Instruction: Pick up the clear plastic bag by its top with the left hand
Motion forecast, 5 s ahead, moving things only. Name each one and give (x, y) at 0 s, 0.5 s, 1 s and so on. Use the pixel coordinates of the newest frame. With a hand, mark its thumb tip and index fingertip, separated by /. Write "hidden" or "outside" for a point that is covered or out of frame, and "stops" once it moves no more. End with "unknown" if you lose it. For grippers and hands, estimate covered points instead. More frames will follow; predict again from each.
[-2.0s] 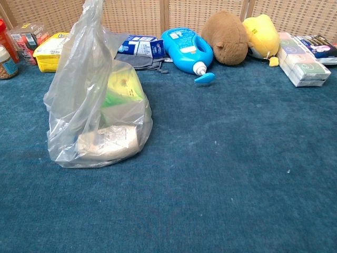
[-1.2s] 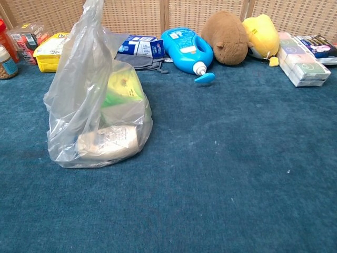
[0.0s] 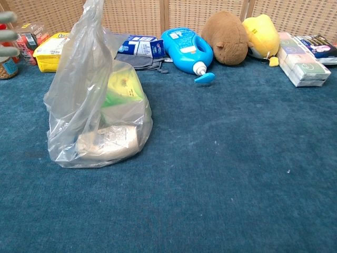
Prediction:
clear plastic bag with groceries: (97, 100) (97, 100) (97, 100) (97, 100) (97, 100) (98, 100) (99, 99) (101, 97) (102, 93) (103, 90) (102, 89)
left robot hand: (0, 0)/(16, 17) (0, 0)/(38, 6) (2, 0)/(56, 13) (10, 0)/(75, 20) (23, 0)/(83, 14) (42, 0)/(103, 11) (57, 0)/(117, 19) (75, 0)/(133, 11) (84, 0)/(136, 1) (88, 0)/(143, 0) (82, 0)/(145, 0)

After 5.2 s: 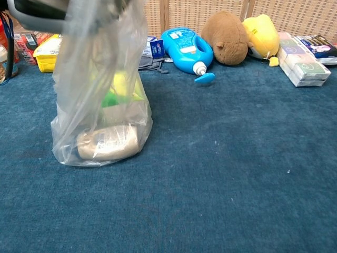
clear plastic bag with groceries: (102, 89) (106, 95) (107, 95) (110, 95) (115, 95) (109, 96) (104, 97) (101, 97) (102, 91) (97, 87) (96, 85)
left robot hand: (79, 0)/(146, 0) (76, 0)/(136, 7) (84, 0)/(145, 2) (100, 0)/(153, 13) (138, 0)/(186, 18) (92, 0)/(151, 6) (50, 0)/(113, 5) (24, 0)/(85, 13) (74, 0)/(129, 0) outside outside

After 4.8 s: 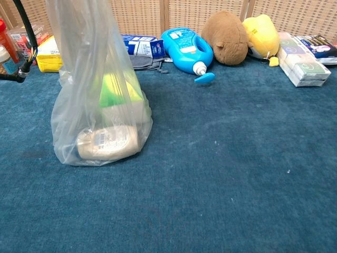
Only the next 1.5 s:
clear plastic bag with groceries: (96, 86) (95, 84) (94, 73) (116, 46)

